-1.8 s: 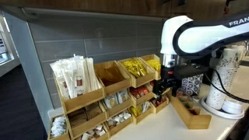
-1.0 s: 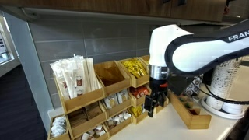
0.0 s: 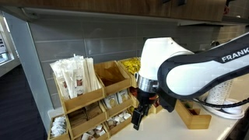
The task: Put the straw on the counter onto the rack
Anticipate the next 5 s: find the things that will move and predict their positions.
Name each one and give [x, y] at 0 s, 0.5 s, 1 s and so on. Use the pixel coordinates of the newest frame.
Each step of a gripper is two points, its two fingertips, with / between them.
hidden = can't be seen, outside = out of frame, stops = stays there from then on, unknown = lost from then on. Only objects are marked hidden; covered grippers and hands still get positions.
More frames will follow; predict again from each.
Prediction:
gripper: [145, 114]/[137, 127] [137, 129]/outside [135, 136]/outside outside outside outside outside outside outside stops

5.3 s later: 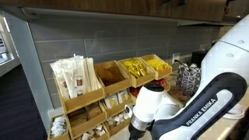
white paper-wrapped straw: hidden hidden hidden hidden [134, 136] [128, 125] [117, 111] [105, 93] [100, 80] [93, 71] [88, 68]
gripper: outside outside outside outside [118, 127]/[118, 128] [116, 123]/[116, 123] [103, 102]/[103, 102] [94, 81]/[94, 82] [93, 65]/[93, 65] [86, 55]/[86, 55] [82, 52]/[82, 52]

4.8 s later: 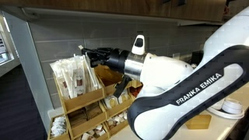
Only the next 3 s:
white paper-wrapped straw: [89, 66] [88, 71] [85, 73] [77, 84] [72, 91] stops
gripper: [83, 51]/[82, 51] [82, 56]/[82, 57] [89, 55]/[79, 59] [96, 57]/[80, 65] [107, 66]/[94, 77] [120, 70]/[112, 82] [127, 71]/[122, 83]

